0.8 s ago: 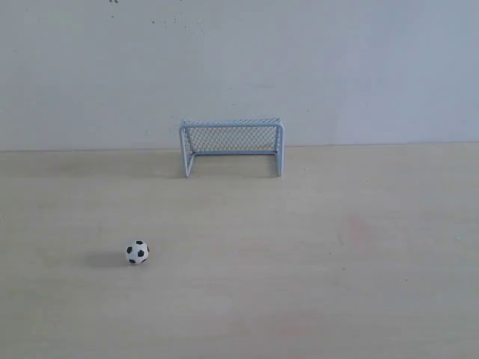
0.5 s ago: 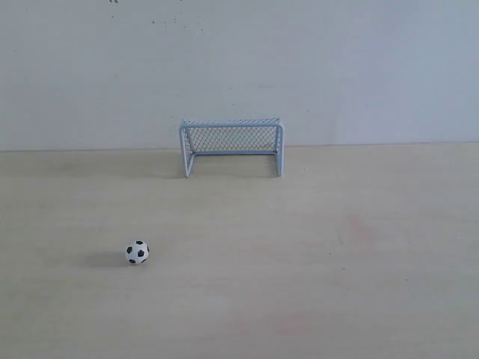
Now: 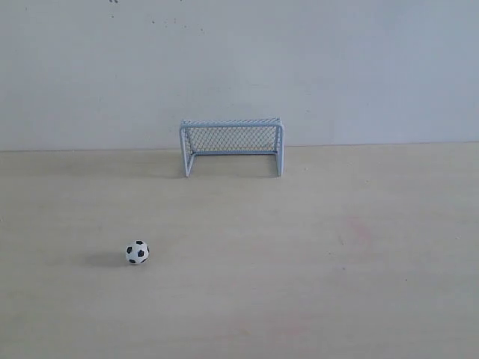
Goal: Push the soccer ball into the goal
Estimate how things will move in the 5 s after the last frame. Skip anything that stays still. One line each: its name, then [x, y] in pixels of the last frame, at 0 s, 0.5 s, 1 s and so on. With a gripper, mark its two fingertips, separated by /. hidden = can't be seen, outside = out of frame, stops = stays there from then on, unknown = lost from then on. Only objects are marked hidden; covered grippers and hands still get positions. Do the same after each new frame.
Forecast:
small black and white soccer ball: [137, 252] [137, 252] [137, 252] [137, 252] [137, 252] [137, 252] [137, 252] [137, 252] [143, 247] [220, 200] [271, 179]
black robot gripper: outside outside outside outside [44, 221]/[50, 213] [68, 241]/[73, 234] [91, 262]/[96, 255] [110, 280]/[116, 273] [122, 269]/[127, 262] [107, 167]/[110, 159] outside

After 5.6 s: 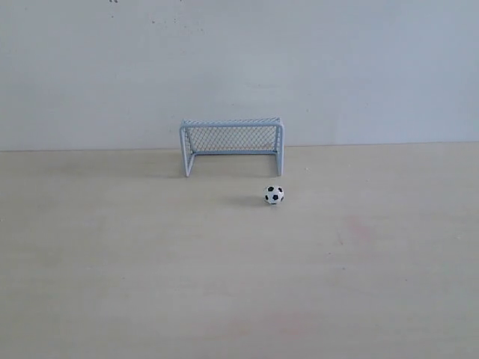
small black and white soccer ball: [274, 194] [261, 214] [248, 234] [236, 254] [204, 284] [165, 322] [126, 358] hidden hidden hidden hidden

